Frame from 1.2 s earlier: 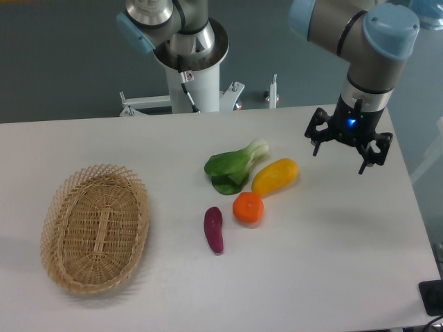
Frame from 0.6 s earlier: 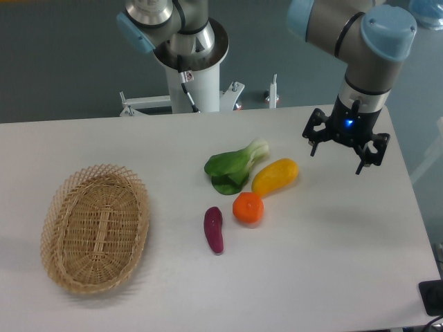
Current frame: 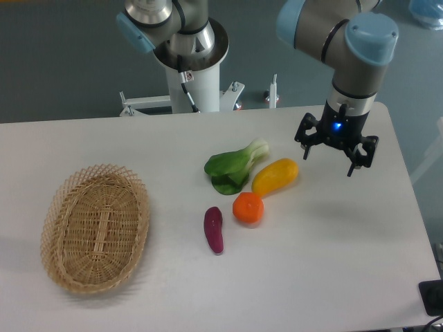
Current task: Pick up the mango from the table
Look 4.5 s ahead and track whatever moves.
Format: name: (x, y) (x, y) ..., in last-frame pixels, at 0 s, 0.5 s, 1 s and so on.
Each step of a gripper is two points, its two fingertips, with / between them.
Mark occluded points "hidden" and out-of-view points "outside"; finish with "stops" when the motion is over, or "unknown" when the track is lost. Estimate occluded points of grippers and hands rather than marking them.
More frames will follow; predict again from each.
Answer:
yellow mango: (275, 176) (275, 176) (275, 176) (275, 176) (275, 176) (275, 177) (282, 177) (297, 182) (305, 197) (297, 206)
gripper: (346, 174)/(307, 159) (324, 174)/(289, 157) (307, 177)/(281, 154) (301, 177)/(276, 155) (296, 181)/(273, 158) (294, 179)/(278, 164) (294, 178)/(281, 166) (320, 175)/(305, 163) (328, 191)/(307, 182) (317, 202)/(291, 195)

